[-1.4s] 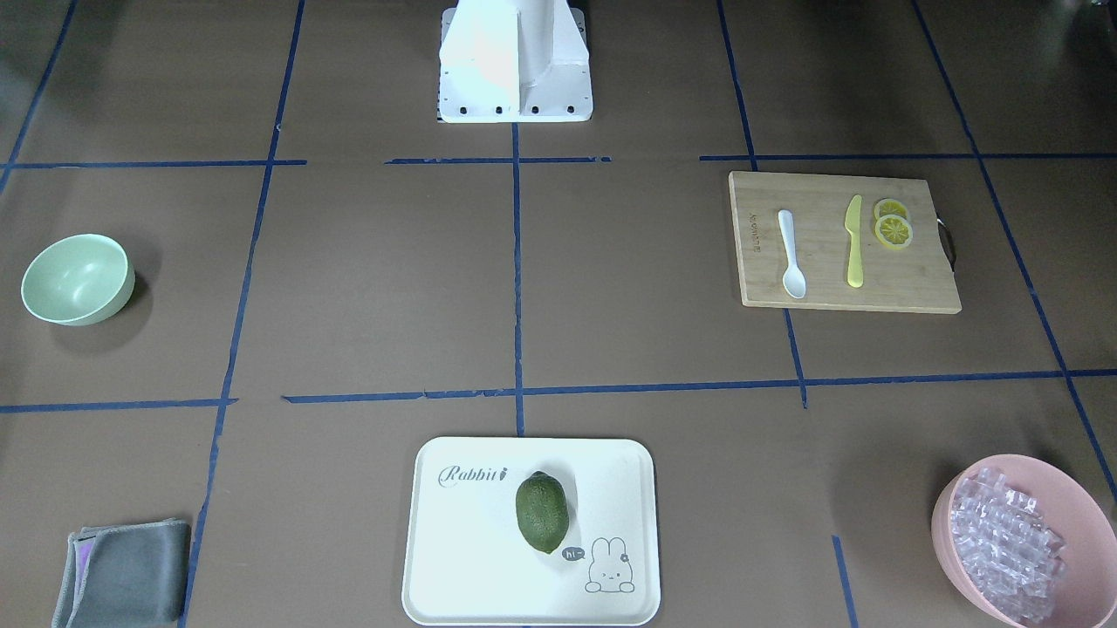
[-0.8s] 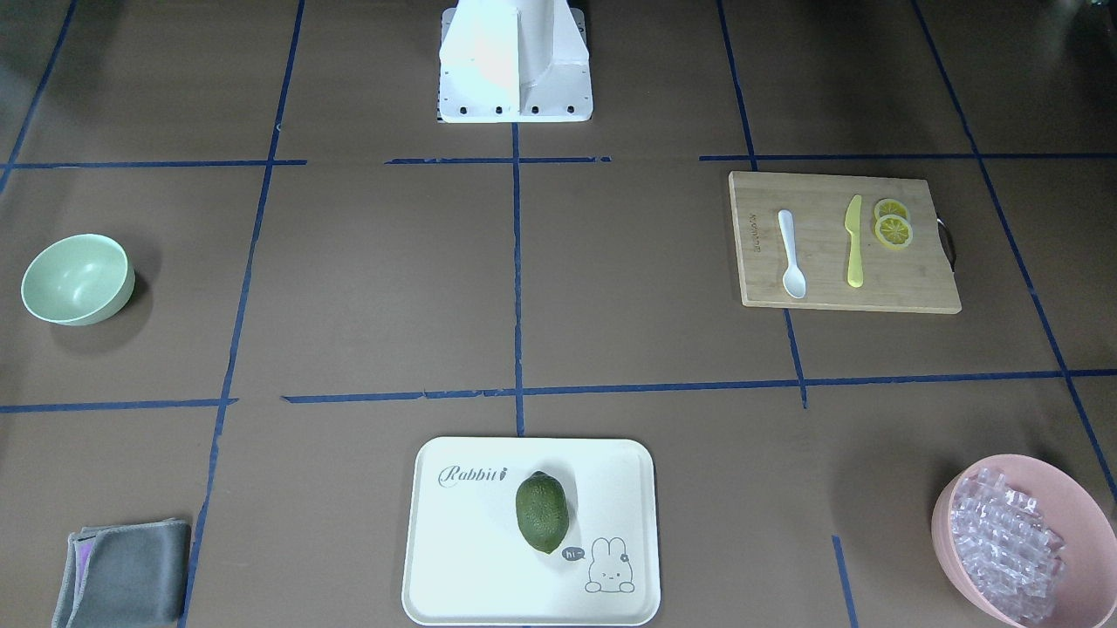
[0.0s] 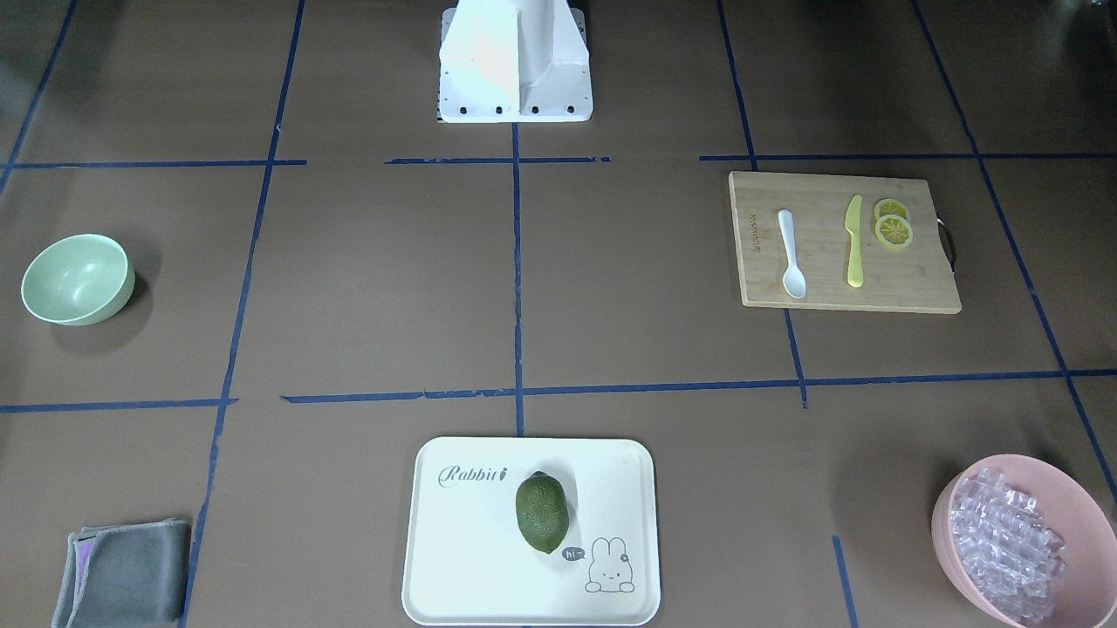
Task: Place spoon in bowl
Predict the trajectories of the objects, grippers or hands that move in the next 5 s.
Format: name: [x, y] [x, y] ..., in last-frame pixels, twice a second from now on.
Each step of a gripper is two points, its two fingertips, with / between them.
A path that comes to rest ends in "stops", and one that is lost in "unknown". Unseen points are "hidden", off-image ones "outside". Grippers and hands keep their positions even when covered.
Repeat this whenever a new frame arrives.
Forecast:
mint green bowl: [79, 279] [79, 279] [79, 279] [79, 279] [79, 279] [79, 279] [79, 279] [79, 279] [83, 279] [166, 271] [259, 262]
robot's right gripper: outside outside outside outside [5, 269]/outside [65, 277]/[2, 281] [66, 279]/[4, 282] [64, 280]/[3, 282] [57, 283]/[38, 284] [84, 265]/[81, 266] [216, 266]/[213, 267]

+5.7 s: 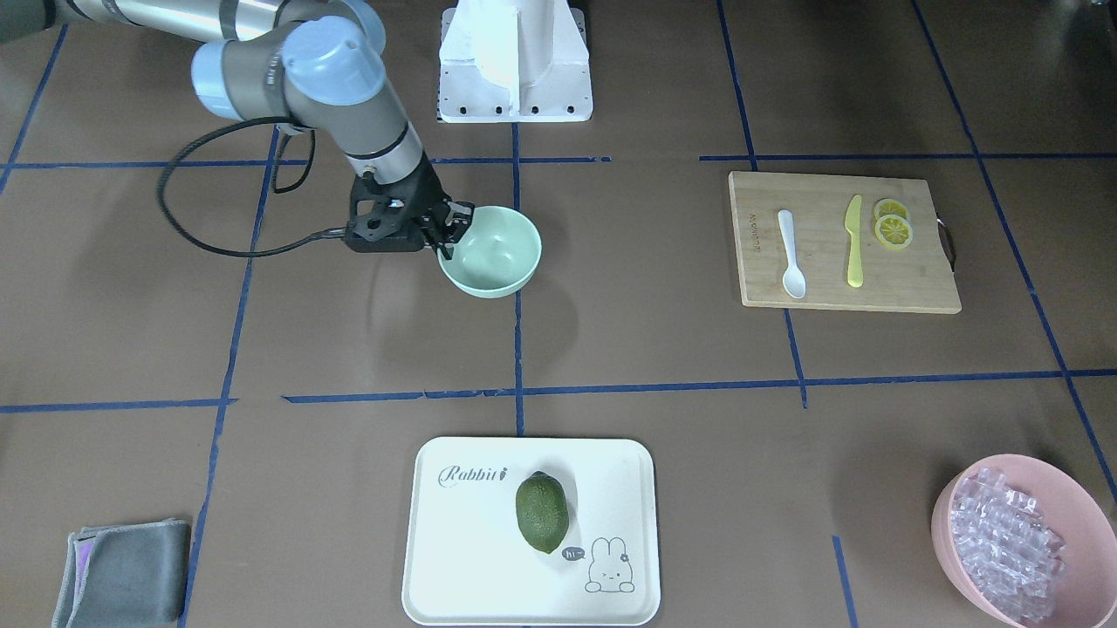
mint green bowl: [490, 251] [504, 253] [517, 255] stops
robot's left gripper: outside outside outside outside outside [1075, 187]/[1007, 176] [929, 212]/[866, 208] [842, 245]/[787, 242] [818, 258]/[768, 255] [811, 260]/[768, 258] [809, 260]/[772, 258]
robot's right gripper: [446, 252]/[443, 252] [470, 247]/[467, 247] [483, 250]/[479, 250] [503, 248]/[470, 249] [486, 255]/[426, 255] [409, 269]/[340, 270] [257, 297]/[179, 306] [102, 301]/[16, 317] [72, 296]/outside stops

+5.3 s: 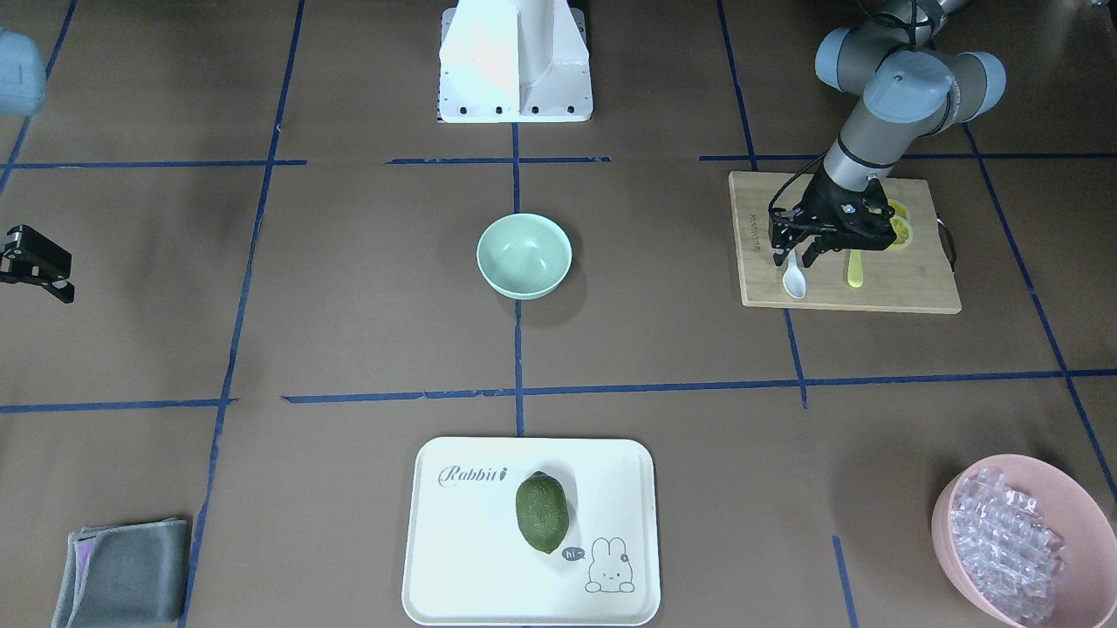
white plastic spoon: [791, 256] [792, 254] [737, 243] [646, 227] [560, 213] [542, 216] [523, 231] [515, 244] stops
robot's left gripper: [805, 260]/[775, 258] [794, 258]/[785, 258] [781, 227]/[772, 227] [682, 204]/[673, 204] [558, 209]/[549, 210] [535, 210]/[526, 212] [536, 219]/[516, 221] [574, 218]/[514, 224] [725, 204]/[656, 204] [963, 217]/[888, 209] outside/[1111, 216]
robot's right gripper: [68, 296]/outside [65, 294]/outside [64, 293]/outside [66, 291]/outside [65, 291]/outside [65, 291]/outside [64, 289]/outside [58, 285]/outside outside outside outside

